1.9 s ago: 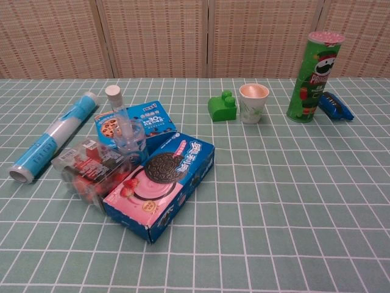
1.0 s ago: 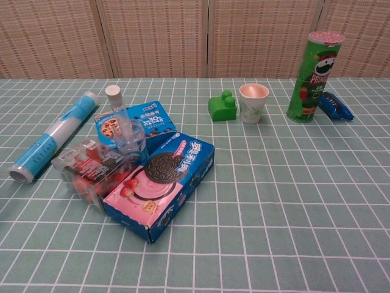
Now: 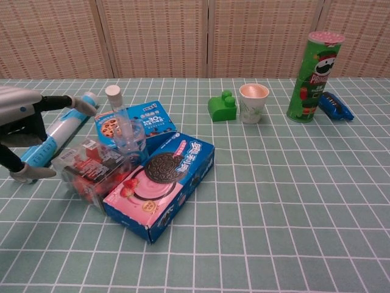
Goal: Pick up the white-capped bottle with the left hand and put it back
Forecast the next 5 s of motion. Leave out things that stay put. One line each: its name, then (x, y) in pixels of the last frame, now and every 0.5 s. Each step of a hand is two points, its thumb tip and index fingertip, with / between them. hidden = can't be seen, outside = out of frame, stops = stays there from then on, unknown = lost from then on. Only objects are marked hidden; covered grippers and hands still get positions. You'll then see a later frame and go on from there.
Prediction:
clear tube-shaped bottle with white cap: (124, 125) (129, 125) (136, 125) (134, 123) (133, 123) (133, 123) (133, 123) (134, 123) (133, 124) (130, 124) (127, 122)
left robot hand: (55, 173)/(96, 114) (73, 172)/(115, 112) (88, 168)/(130, 110) (99, 155)/(132, 99) (119, 141)/(139, 98) (138, 134)/(144, 106) (149, 125)/(148, 107) (154, 124)/(149, 109) (151, 115)/(144, 110) (149, 110)/(138, 107) (146, 105)/(132, 103)

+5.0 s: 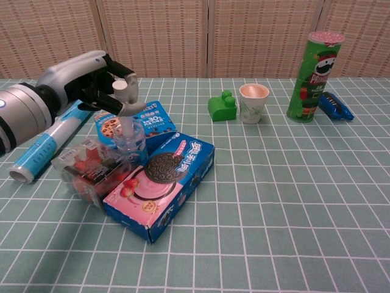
clear tube-shaped bottle with white cap: (127, 122) (128, 124) (128, 107) (109, 77) (78, 59) (43, 63) (36, 61) (33, 59) (29, 61) (39, 68) (27, 63)
left robot hand: (146, 105)/(132, 103) (148, 105)/(139, 103) (147, 87)/(137, 87) (129, 43)/(116, 40) (99, 23)/(84, 18) (64, 34)/(48, 31) (50, 29)/(33, 25) (44, 26)/(28, 23) (43, 32)/(27, 29) (51, 37)/(36, 34) (43, 37)/(28, 34)

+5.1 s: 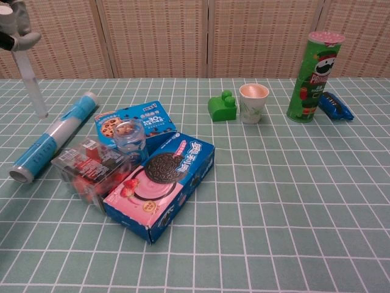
clear tube-shaped bottle with white cap: (23, 61) (35, 61) (13, 59) (36, 49) (64, 40) (89, 46) (100, 64) (105, 77) (114, 88) (121, 97) (126, 106)
left robot hand: (41, 36)/(25, 34) (39, 22)/(21, 18) (28, 32)/(12, 30) (38, 9)/(20, 6) (68, 0)/(51, 0) (99, 6)/(83, 4) (115, 23)/(100, 19) (122, 43)/(107, 40) (132, 59)/(119, 56) (140, 71)/(127, 69) (144, 82)/(132, 81)

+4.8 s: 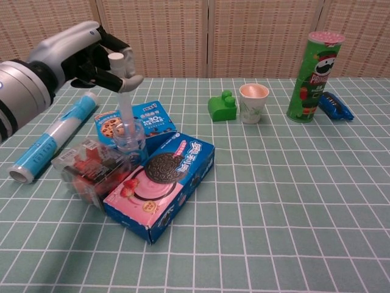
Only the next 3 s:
clear tube-shaped bottle with white cap: (124, 103) (127, 111) (128, 118) (123, 122) (120, 125) stops
left robot hand: (143, 78)/(130, 76) (146, 89)/(134, 87) (146, 103)/(140, 88) (134, 116)/(137, 79) (100, 121)/(106, 80) (32, 133)/(38, 89) outside

